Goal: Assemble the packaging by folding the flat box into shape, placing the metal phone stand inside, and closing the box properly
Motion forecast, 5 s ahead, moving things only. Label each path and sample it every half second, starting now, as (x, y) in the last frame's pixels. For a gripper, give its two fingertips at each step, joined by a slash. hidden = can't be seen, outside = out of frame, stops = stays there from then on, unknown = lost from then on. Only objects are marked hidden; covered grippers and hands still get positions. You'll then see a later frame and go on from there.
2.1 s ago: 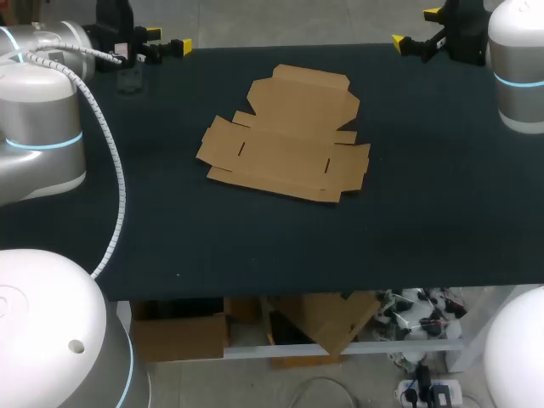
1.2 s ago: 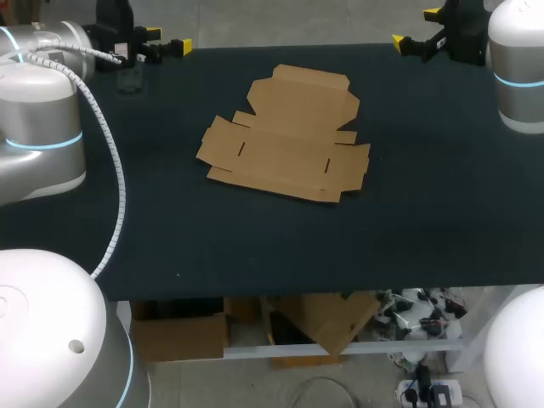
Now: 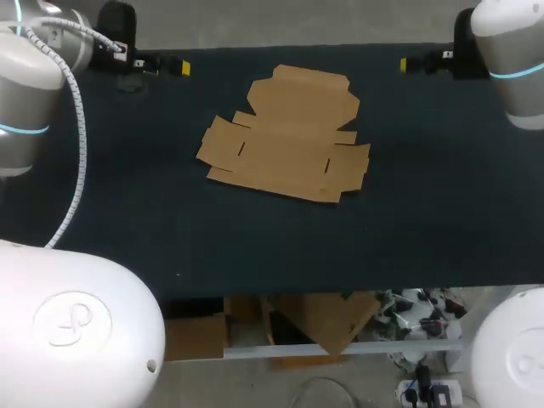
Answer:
left gripper: (190, 69)/(159, 70) (187, 83)/(156, 85) (186, 83)/(156, 85) (190, 91)/(161, 94) (200, 105)/(172, 108) (205, 116)/(178, 119) (206, 121)/(180, 125) (208, 126)/(183, 131) (217, 133)/(190, 140) (214, 138)/(197, 144) (211, 144)/(203, 147)
right gripper: (401, 65)/(435, 64) (406, 84)/(437, 90) (409, 82)/(440, 88) (410, 86)/(441, 102) (410, 95)/(440, 115) (406, 104)/(438, 124) (404, 106)/(435, 124) (397, 119)/(428, 133) (392, 129)/(423, 140) stops

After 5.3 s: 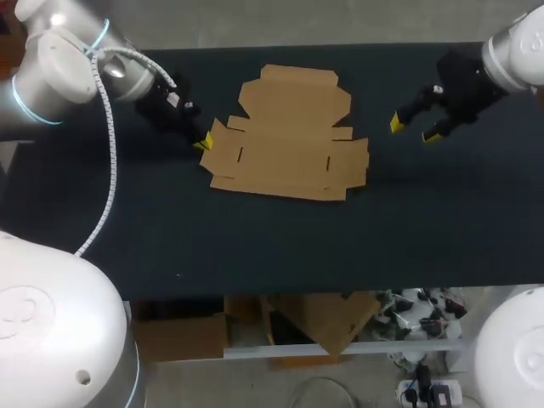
brown cardboard box blank: (286, 139) (283, 147) (281, 152) (282, 154) (283, 158) (283, 161) (286, 167) (291, 178) (295, 186) stops
left gripper: (210, 148)/(207, 150) (207, 163)/(204, 166) (209, 169)/(198, 176) (215, 165)/(194, 178) (214, 168)/(200, 177) (213, 171)/(206, 176) (214, 178)/(211, 180) (218, 189)/(214, 191) (223, 195)/(216, 199) (230, 191)/(208, 205) (226, 198)/(215, 204)
right gripper: (392, 129)/(423, 140) (392, 129)/(423, 140) (392, 129)/(423, 140) (392, 129)/(423, 140) (391, 130)/(423, 141) (391, 130)/(423, 142) (393, 136)/(425, 147) (398, 150)/(430, 161) (400, 157)/(433, 167) stops

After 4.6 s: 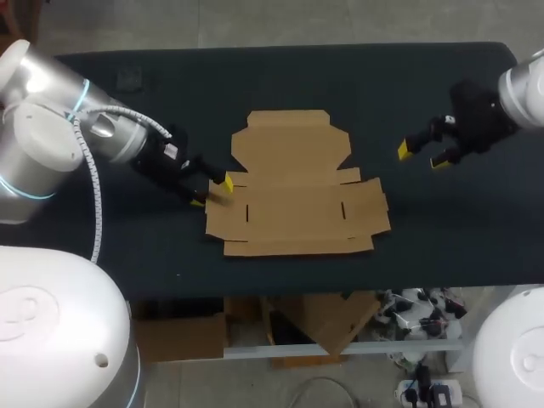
left gripper: (232, 190)/(207, 206) (224, 200)/(218, 203) (226, 203)/(223, 205) (226, 203)/(223, 205) (229, 201)/(222, 204) (225, 190)/(212, 197) (208, 167)/(190, 175) (192, 144)/(168, 153) (178, 144)/(174, 145) stops
right gripper: (400, 156)/(432, 167) (399, 157)/(430, 167) (400, 159)/(432, 168) (400, 159)/(431, 168) (399, 159)/(431, 168) (400, 156)/(430, 166) (405, 150)/(430, 159) (410, 143)/(430, 152) (412, 145)/(415, 148) stops

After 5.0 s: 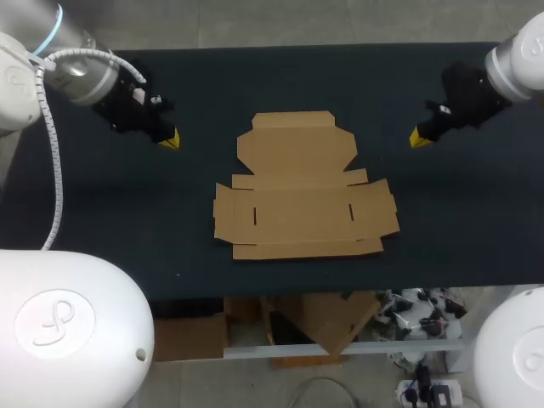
left gripper: (178, 147)/(176, 149) (185, 156)/(183, 158) (195, 164)/(192, 166) (204, 172)/(201, 173) (208, 177)/(206, 178) (210, 178)/(207, 180) (211, 179)/(209, 181) (214, 181)/(211, 183) (216, 182)/(214, 185) (219, 184)/(217, 186) (223, 184)/(221, 187)
right gripper: (411, 145)/(413, 148) (403, 151)/(406, 154) (396, 157)/(398, 159) (391, 162)/(393, 164) (384, 167)/(387, 169) (377, 171)/(380, 174) (371, 174)/(374, 177) (369, 176)/(372, 179) stops

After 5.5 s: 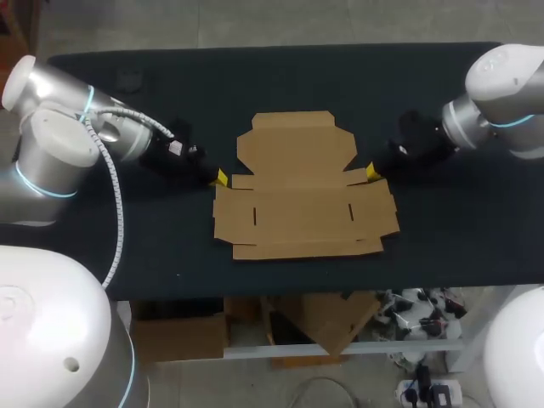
left gripper: (227, 184)/(224, 187) (228, 185)/(226, 187) (230, 185)/(227, 187) (231, 185)/(228, 187) (232, 184)/(230, 186) (235, 182)/(233, 184) (239, 181)/(236, 184) (243, 182)/(241, 184) (247, 182)/(245, 184) (252, 183)/(250, 184) (256, 182)/(254, 184)
right gripper: (367, 178)/(370, 181) (367, 178)/(369, 181) (366, 178)/(369, 181) (366, 177)/(368, 180) (365, 177)/(367, 179) (363, 176)/(365, 179) (361, 176)/(363, 178) (359, 175)/(361, 177) (357, 174)/(359, 177) stops

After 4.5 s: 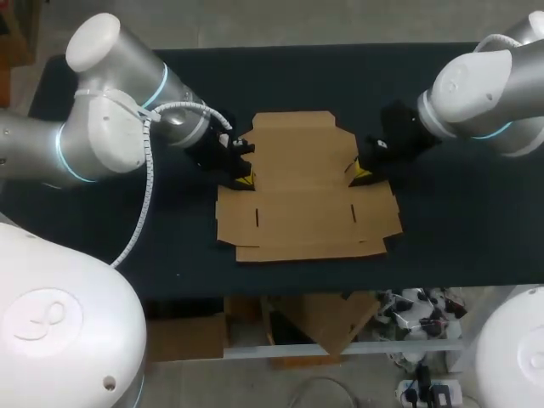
left gripper: (252, 183)/(250, 184) (256, 182)/(254, 184) (258, 181)/(255, 184) (260, 182)/(258, 185) (264, 184)/(261, 186) (268, 185)/(265, 188) (271, 186)/(269, 189) (270, 185)/(268, 187) (264, 180)/(261, 182) (247, 177)/(245, 178) (230, 178)/(228, 180)
right gripper: (354, 175)/(357, 178) (353, 176)/(355, 179) (349, 177)/(351, 180) (346, 178)/(349, 180) (345, 178)/(347, 181) (343, 179)/(346, 181) (341, 180)/(344, 182) (342, 180)/(344, 183) (348, 177)/(351, 180) (362, 175)/(364, 177) (377, 173)/(379, 176)

